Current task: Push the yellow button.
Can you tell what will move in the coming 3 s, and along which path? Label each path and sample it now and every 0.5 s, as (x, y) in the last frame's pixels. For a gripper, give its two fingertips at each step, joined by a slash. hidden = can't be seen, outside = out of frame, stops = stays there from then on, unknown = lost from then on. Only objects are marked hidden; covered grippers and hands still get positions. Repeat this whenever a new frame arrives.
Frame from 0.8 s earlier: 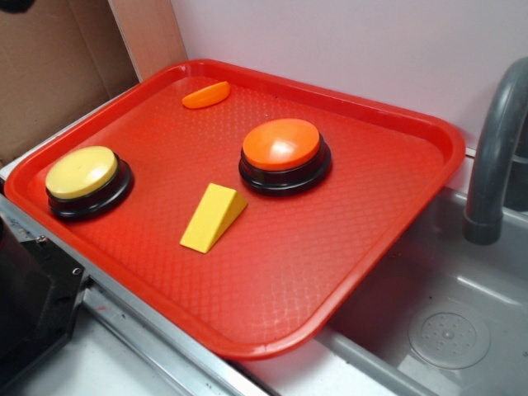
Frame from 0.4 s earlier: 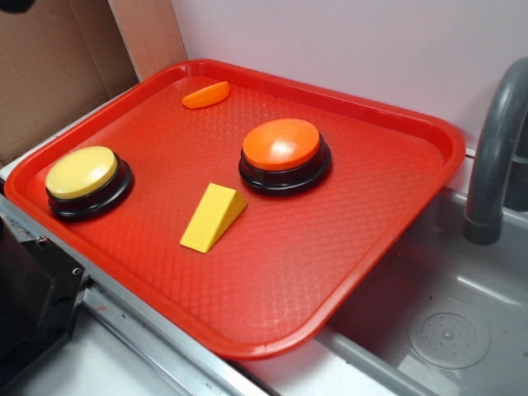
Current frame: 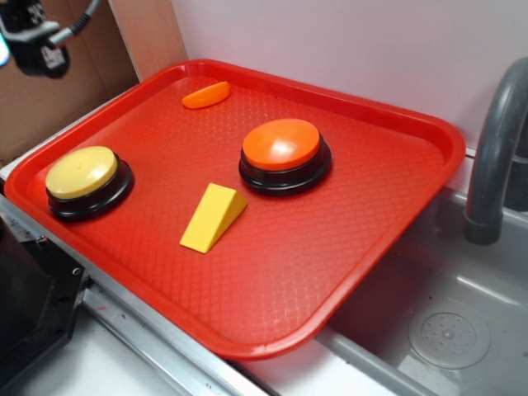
robot's right gripper: (8, 64)/(56, 73) (82, 138)/(120, 160) (96, 151)/(132, 173) (74, 103)/(114, 123) (51, 88)/(94, 108) (34, 70)/(75, 92) (23, 60)/(64, 84)

